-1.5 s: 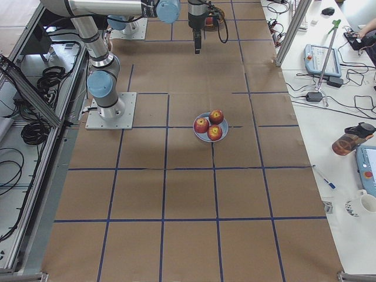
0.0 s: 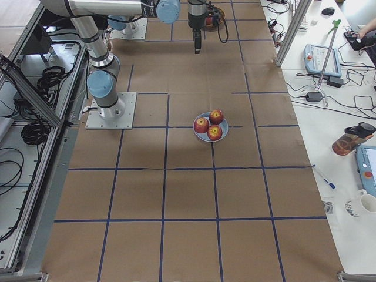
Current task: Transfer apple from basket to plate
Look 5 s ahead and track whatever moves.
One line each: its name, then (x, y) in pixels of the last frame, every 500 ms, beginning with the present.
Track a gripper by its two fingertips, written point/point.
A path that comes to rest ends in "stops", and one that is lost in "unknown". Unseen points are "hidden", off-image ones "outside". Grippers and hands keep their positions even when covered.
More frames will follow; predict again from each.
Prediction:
robot's left gripper: outside outside outside outside/(207, 2) (214, 3)/(212, 10) (213, 12)/(211, 18) (211, 15)/(210, 22) (211, 18)/(209, 25) (211, 19)/(210, 25) (209, 18)/(208, 22) (208, 17)/(208, 21)

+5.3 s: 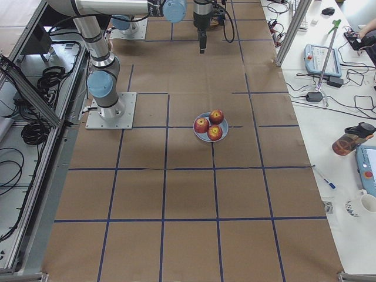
robot's left gripper: (209, 21)/(209, 26) (207, 40)/(208, 45) (207, 55)/(209, 59) (209, 59)/(210, 64) (208, 60)/(210, 66) (209, 58)/(210, 66) (212, 50)/(214, 59) (212, 19)/(213, 28) outside outside outside

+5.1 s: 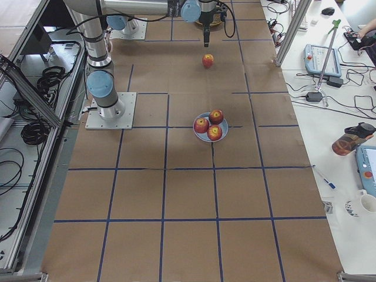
red-yellow apple: (208, 61) (208, 61) (208, 61) (208, 61) (209, 60) (212, 58) (214, 68) (212, 87) (211, 105) (211, 111) (211, 115)
robot's right gripper: (207, 36)/(207, 47) (210, 42)/(209, 51) (210, 50)/(210, 59) (208, 56)/(208, 65) (208, 59)/(208, 68) (212, 60)/(212, 65) (217, 64)/(218, 69) (213, 86)/(214, 92) (211, 106)/(213, 113) (209, 114)/(211, 122) (209, 116)/(210, 123)

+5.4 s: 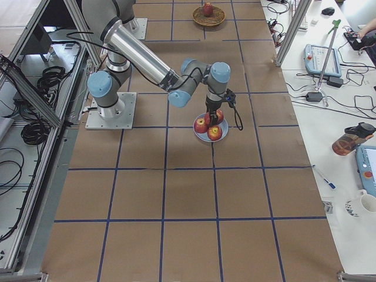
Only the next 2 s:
robot's right gripper: (209, 115)/(211, 125) (212, 110)/(215, 123) (212, 86)/(215, 99) (200, 56)/(202, 69) (194, 44)/(196, 56)

